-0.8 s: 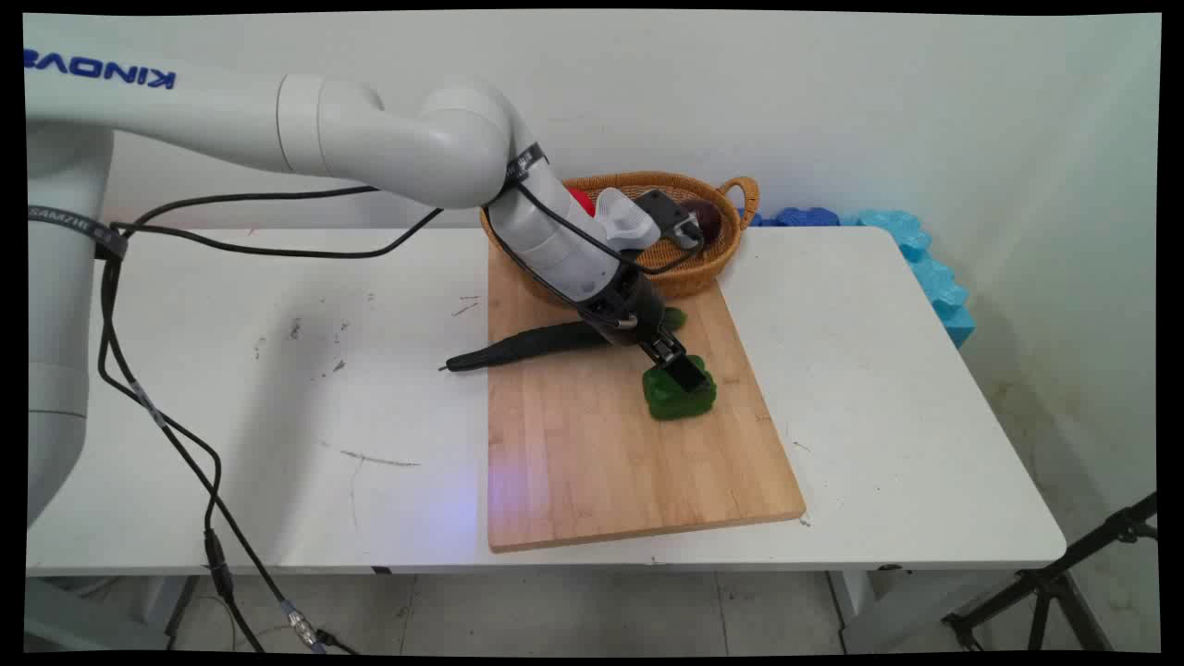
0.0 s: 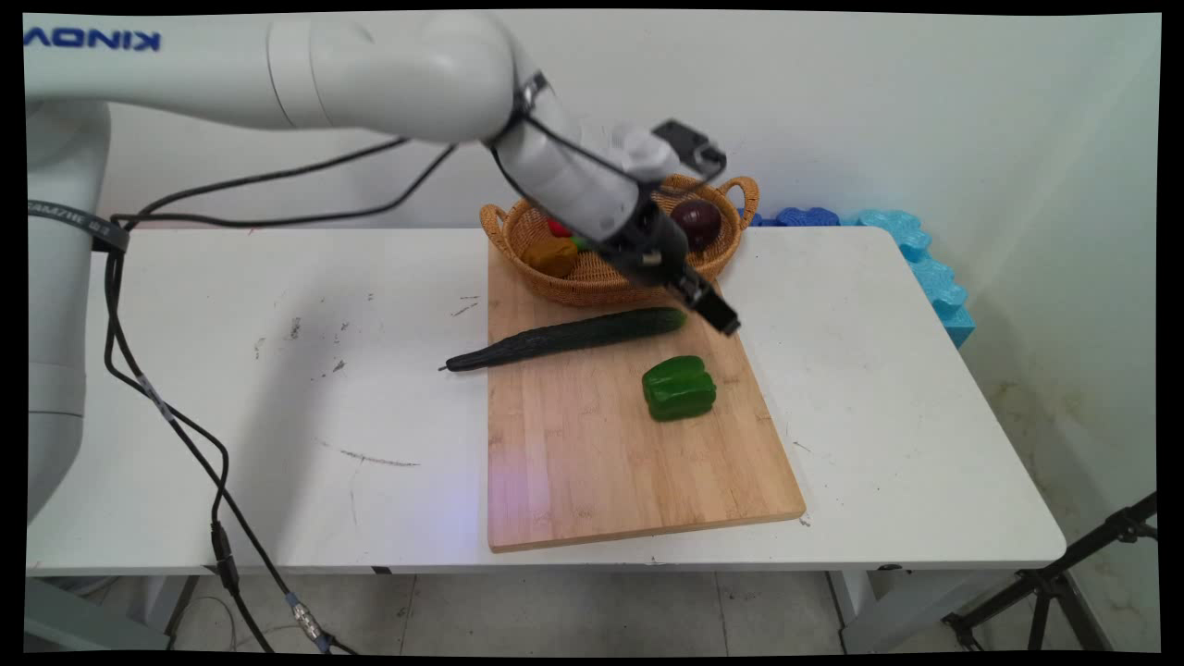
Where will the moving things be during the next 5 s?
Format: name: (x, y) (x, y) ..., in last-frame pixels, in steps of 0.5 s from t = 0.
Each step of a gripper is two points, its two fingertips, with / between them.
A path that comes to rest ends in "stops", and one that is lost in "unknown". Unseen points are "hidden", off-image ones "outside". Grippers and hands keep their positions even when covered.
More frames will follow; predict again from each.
brown potato: (551, 257) (551, 257) (551, 257) (551, 257) (551, 257) (551, 257) (551, 257) (551, 258) (554, 251) (562, 217) (559, 207)
black robot gripper: (733, 333)/(712, 296) (670, 275)/(655, 246) (608, 217)/(598, 195) (574, 228)/(568, 205) (570, 243)/(563, 221) (575, 253)/(568, 230) (577, 259)/(570, 235) (575, 259)/(569, 239) (578, 250)/(572, 233) (589, 212)/(582, 197) (589, 201)/(582, 185)

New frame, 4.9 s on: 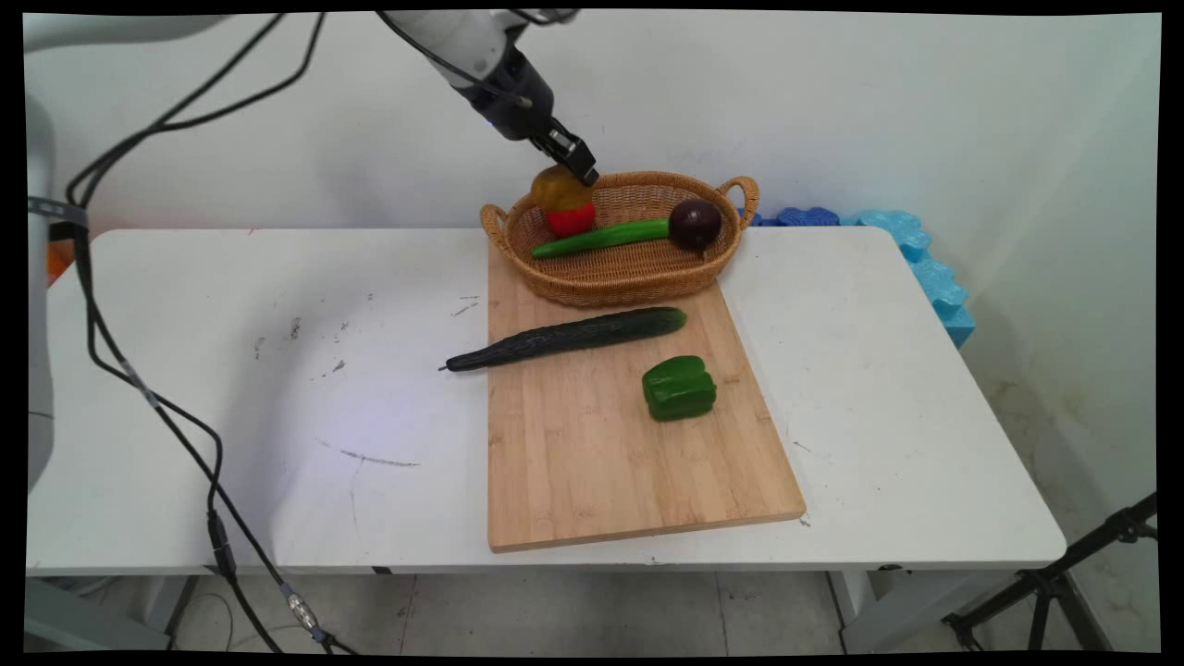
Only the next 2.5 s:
brown potato: (562, 189) (549, 257) (536, 326) (532, 378) (539, 392) (544, 394)
black robot gripper: (592, 181)/(585, 166) (581, 256)/(573, 234) (569, 331)/(562, 302) (563, 385)/(556, 355) (568, 399)/(561, 370) (572, 400)/(564, 372)

